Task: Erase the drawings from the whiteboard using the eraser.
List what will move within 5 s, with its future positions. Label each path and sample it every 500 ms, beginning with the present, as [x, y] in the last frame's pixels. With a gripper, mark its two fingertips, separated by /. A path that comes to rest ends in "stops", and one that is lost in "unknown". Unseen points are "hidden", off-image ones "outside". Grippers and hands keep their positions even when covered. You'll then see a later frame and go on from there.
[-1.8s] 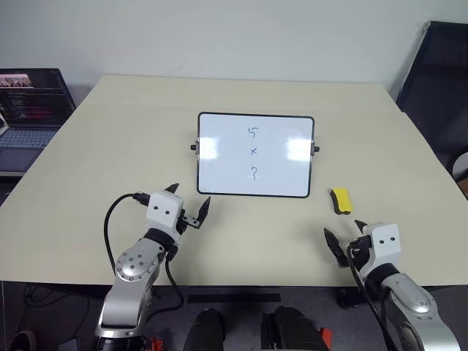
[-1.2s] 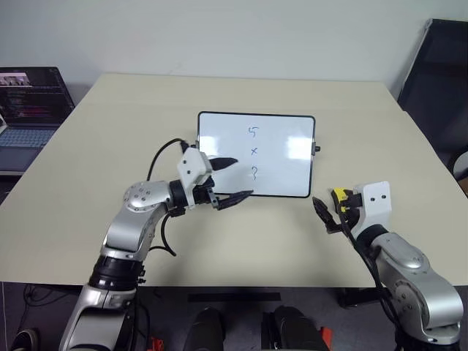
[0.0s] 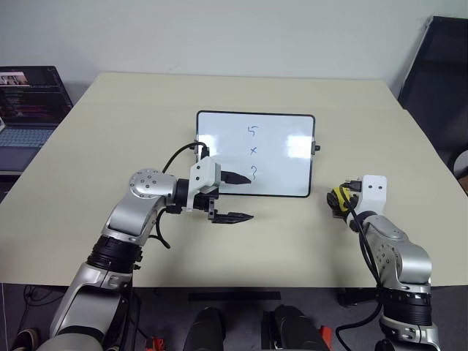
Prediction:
yellow and black eraser: [341, 200] [341, 198] [308, 149] [263, 129] [252, 129] [271, 135] [252, 137] [239, 138] [248, 138] [272, 147] [295, 171]
left gripper: [252, 182]/[254, 216] [247, 181]/[253, 214] [221, 158]/[239, 184] [210, 148]/[233, 170] [211, 148]/[233, 169] [214, 151]/[236, 172] [213, 153]/[236, 175] [213, 154]/[236, 177] [214, 154]/[238, 177] [212, 155]/[236, 176] [190, 164]/[216, 179]
right gripper: [328, 195]/[355, 194] [331, 190]/[349, 189] [294, 147]/[313, 142] [252, 131]/[269, 123] [242, 132]/[257, 124] [262, 137]/[277, 129] [243, 141]/[258, 132] [231, 141]/[245, 132] [239, 141]/[253, 132] [262, 148]/[278, 140] [281, 167]/[299, 162]

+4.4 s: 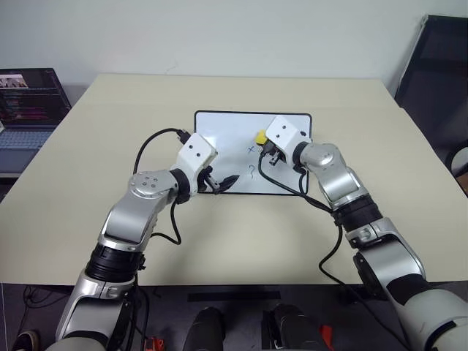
yellow and black eraser: [268, 142] [290, 166] [290, 173] [263, 156] [255, 147] [259, 144] [256, 147] [262, 150] [276, 150] [269, 159] [261, 168]
left gripper: [216, 154]/[240, 175] [194, 162]/[220, 179] [184, 163]/[211, 178] [194, 156]/[219, 174] [203, 156]/[226, 176] [206, 156]/[230, 177] [209, 159]/[232, 180] [209, 162]/[232, 182] [207, 164]/[230, 183] [199, 170]/[222, 190] [192, 176]/[213, 197]
right gripper: [258, 145]/[273, 136] [277, 163]/[295, 158] [276, 169]/[294, 164] [251, 157]/[267, 149] [246, 150]/[261, 141] [250, 147]/[265, 138] [247, 150]/[262, 141] [253, 153]/[268, 144] [267, 153]/[282, 144] [258, 162]/[274, 152] [250, 170]/[265, 160]

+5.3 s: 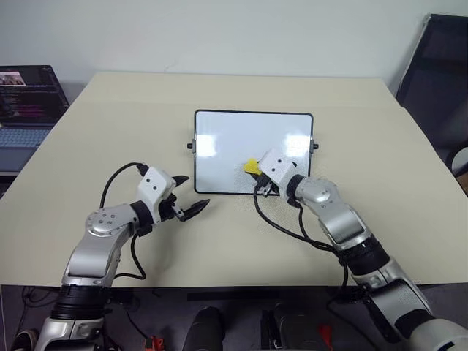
yellow and black eraser: [256, 170] [255, 170] [254, 170] [255, 166] [256, 180] [257, 184] [269, 159] [273, 158] [327, 195] [341, 194] [341, 194]
left gripper: [189, 178]/[211, 199] [195, 178]/[216, 199] [201, 178]/[221, 200] [204, 178]/[225, 200] [206, 178]/[226, 201] [206, 178]/[226, 201] [206, 178]/[227, 201] [213, 173]/[232, 197] [244, 171]/[254, 202] [277, 176]/[279, 211] [279, 184]/[282, 218]
right gripper: [245, 172]/[260, 162] [245, 173]/[260, 162] [246, 174]/[259, 163] [247, 170]/[260, 159] [248, 185]/[259, 173] [250, 190]/[260, 176] [261, 165]/[273, 153] [264, 162]/[279, 151] [316, 194]/[333, 188] [331, 189]/[350, 188] [325, 189]/[355, 188]

